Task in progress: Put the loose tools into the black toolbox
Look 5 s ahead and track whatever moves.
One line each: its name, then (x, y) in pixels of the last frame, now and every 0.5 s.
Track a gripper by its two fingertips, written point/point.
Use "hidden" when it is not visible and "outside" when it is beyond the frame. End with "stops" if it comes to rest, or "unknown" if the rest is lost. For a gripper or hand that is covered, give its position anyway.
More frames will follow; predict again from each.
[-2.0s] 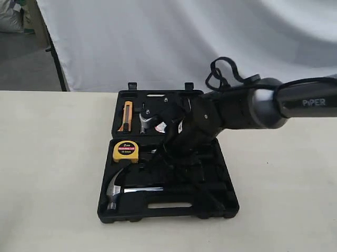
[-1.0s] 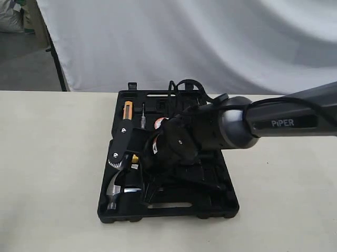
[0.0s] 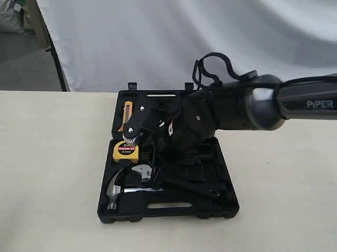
adjustable wrench with black handle: (173, 182) (173, 182) (173, 182) (173, 182) (173, 182) (179, 174) (179, 161) (178, 164) (178, 165) (178, 164) (180, 161)
black toolbox: (167, 159) (167, 159) (167, 159) (167, 159) (167, 159) (168, 156) (172, 150) (172, 150) (172, 150) (172, 150) (173, 147)
robot's right gripper: (154, 166)/(163, 147) (155, 148)/(155, 147) (167, 164)/(177, 146) (164, 180)/(174, 161) (166, 189)/(176, 168) (172, 179)/(175, 170) (173, 165)/(176, 156) (175, 173)/(179, 156) (171, 156)/(171, 156) (177, 155)/(177, 155) (185, 160)/(185, 160)

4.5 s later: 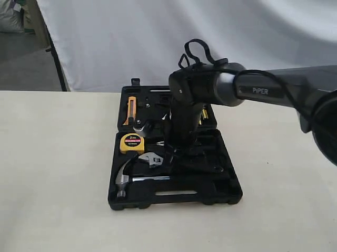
adjustable wrench with black handle: (178, 164) (180, 161) (182, 157) (183, 155) (183, 153) stops
black toolbox: (172, 150) (173, 147) (175, 144) stops
robot's right gripper: (177, 155)/(177, 155) (185, 160)/(185, 160) (194, 146)/(194, 146) (181, 150)/(181, 150) (193, 125)/(193, 125) (171, 150)/(171, 150) (177, 147)/(177, 147) (202, 107)/(202, 107) (221, 188)/(221, 188) (281, 196)/(281, 196) (335, 167)/(335, 167)

